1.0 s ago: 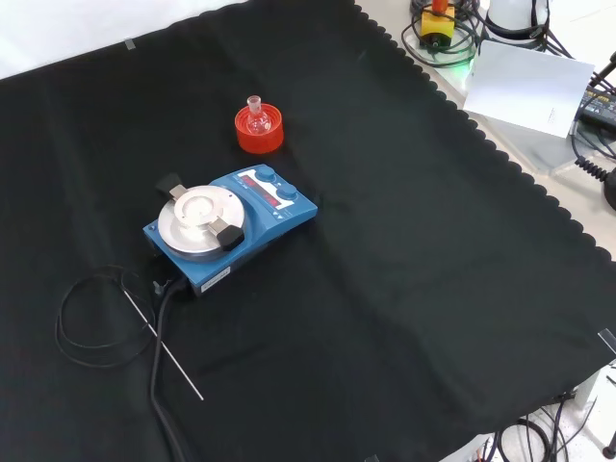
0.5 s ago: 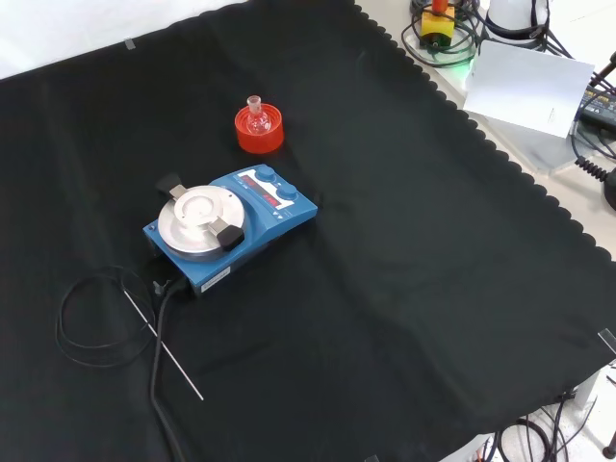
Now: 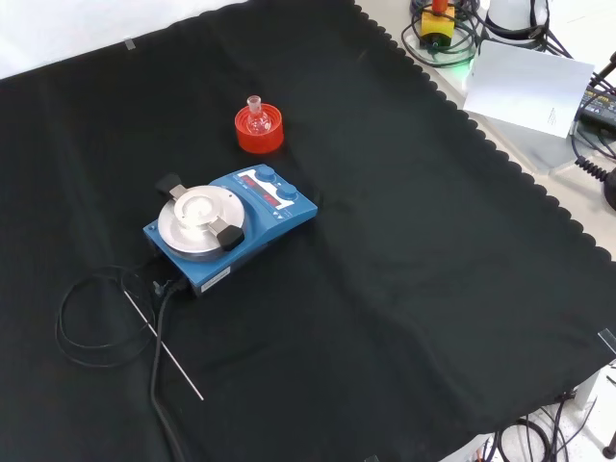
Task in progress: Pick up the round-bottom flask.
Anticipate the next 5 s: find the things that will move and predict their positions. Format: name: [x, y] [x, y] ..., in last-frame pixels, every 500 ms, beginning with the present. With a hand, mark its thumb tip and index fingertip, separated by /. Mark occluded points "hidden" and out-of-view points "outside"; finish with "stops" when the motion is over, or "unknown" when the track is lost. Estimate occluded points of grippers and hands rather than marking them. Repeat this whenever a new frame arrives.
white five-fingered robot hand: outside outside outside [270, 48]/[224, 38] [270, 63]/[227, 54] [270, 72]/[230, 65] [272, 85]/[235, 80] [271, 92]/[234, 86] [269, 97]/[233, 91] [267, 102]/[232, 96] [267, 107]/[232, 101]

